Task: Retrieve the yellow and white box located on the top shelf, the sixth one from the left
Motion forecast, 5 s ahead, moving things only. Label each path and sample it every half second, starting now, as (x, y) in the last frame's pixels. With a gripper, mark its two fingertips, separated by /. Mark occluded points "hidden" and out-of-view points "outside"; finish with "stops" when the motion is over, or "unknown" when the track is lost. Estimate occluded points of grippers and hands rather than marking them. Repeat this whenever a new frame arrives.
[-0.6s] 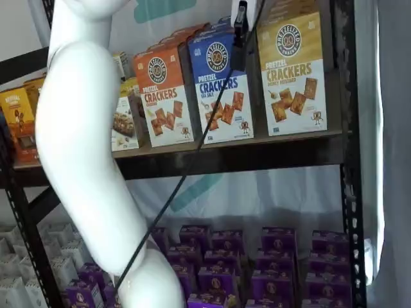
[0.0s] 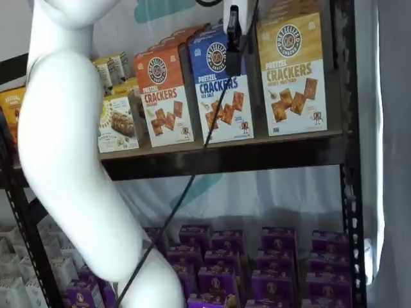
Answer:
black two-finger gripper: (233, 76)/(238, 71) (237, 56)/(242, 53) (242, 41)/(247, 38) (252, 41)/(257, 38) (263, 40)/(267, 37) (264, 42)/(268, 39) (265, 44)/(269, 41) (266, 46)/(269, 42) (267, 47)/(270, 43) stops

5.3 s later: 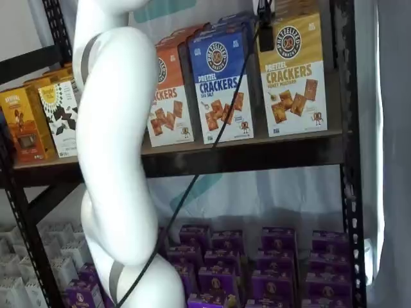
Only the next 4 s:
yellow and white pretzel crackers box: (292, 75) (292, 76) (293, 76) (291, 77) (288, 79) (285, 81) (272, 96) (245, 120) (222, 141)
black two-finger gripper: (266, 51)/(270, 47) (268, 51)/(271, 48) (269, 51)/(272, 48) (268, 51)/(271, 49) (264, 52)/(267, 50) (260, 53)/(263, 50) (246, 66)/(250, 63) (219, 91)/(225, 86) (195, 112)/(203, 107)

